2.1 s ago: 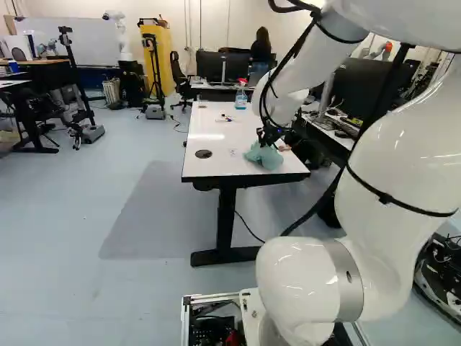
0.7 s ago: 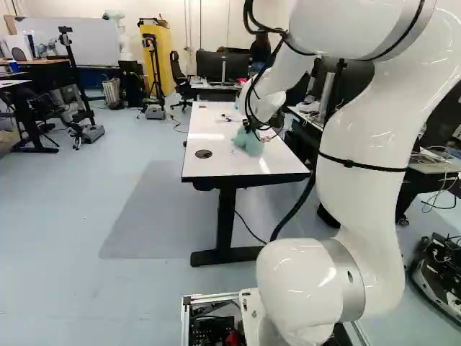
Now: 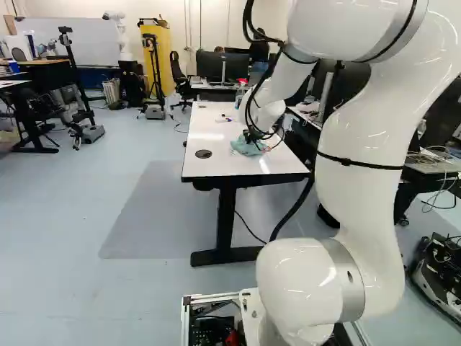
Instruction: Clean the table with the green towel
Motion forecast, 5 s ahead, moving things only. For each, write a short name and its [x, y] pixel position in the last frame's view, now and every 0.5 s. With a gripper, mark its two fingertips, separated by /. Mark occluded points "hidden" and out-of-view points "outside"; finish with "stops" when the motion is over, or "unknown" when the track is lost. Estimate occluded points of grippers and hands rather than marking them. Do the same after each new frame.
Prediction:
green towel: [247, 145] [248, 146] [248, 146] [248, 146] [246, 147] [241, 149] [236, 150] [238, 152] [244, 152] [249, 151] [244, 149]
robot's right gripper: [248, 144]/[249, 144] [248, 144]/[249, 144] [248, 145]/[250, 145] [248, 147]/[250, 146] [245, 145]/[247, 145] [237, 145]/[238, 145] [232, 148]/[234, 148] [235, 153]/[236, 153] [244, 153]/[246, 153] [247, 149]/[249, 149] [241, 145]/[243, 145]

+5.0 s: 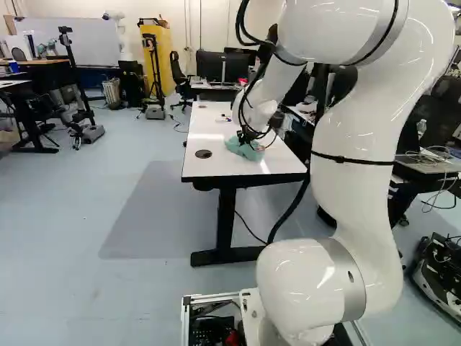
green towel: [244, 149] [237, 148] [232, 149] [233, 152] [238, 153] [245, 152] [245, 150] [245, 150] [247, 151] stops
robot's right gripper: [241, 145]/[243, 145] [232, 144]/[234, 143] [228, 146]/[230, 146] [229, 151]/[231, 151] [236, 153]/[238, 153] [245, 152]/[247, 151] [244, 147]/[246, 147] [244, 144]/[245, 144] [246, 144]/[247, 144] stops

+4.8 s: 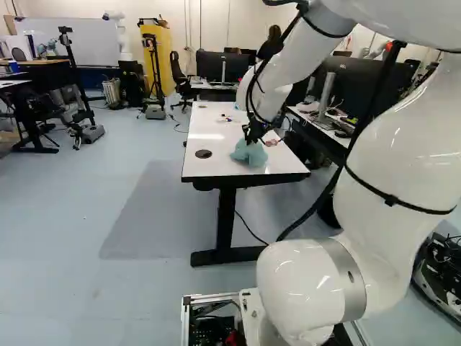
green towel: [249, 153] [249, 152] [251, 148] [253, 141] [256, 135] [265, 134] [276, 135] [284, 138] [286, 144] stops
robot's right gripper: [248, 145]/[250, 144] [248, 143]/[250, 143] [250, 146]/[252, 146] [248, 139]/[250, 139] [254, 126]/[256, 126] [264, 121]/[266, 121] [276, 123]/[278, 123] [285, 130]/[287, 131] [285, 137]/[288, 137] [283, 138]/[285, 138] [282, 136]/[284, 136]

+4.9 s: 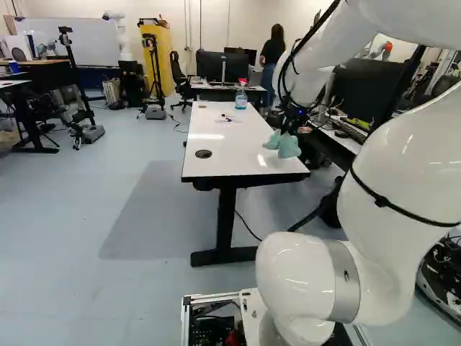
green towel: [284, 144] [280, 154] [278, 160] [278, 160] [278, 160] [278, 160] [278, 160] [278, 160] hidden hidden hidden
robot's right gripper: [282, 136]/[284, 136] [279, 135]/[288, 136] [270, 132]/[300, 134] [269, 133]/[298, 135] [265, 135]/[294, 137] [259, 138]/[288, 140] [251, 143]/[280, 144] [244, 149]/[274, 149] [240, 153]/[270, 153] [238, 156]/[268, 156] [237, 158]/[268, 158]

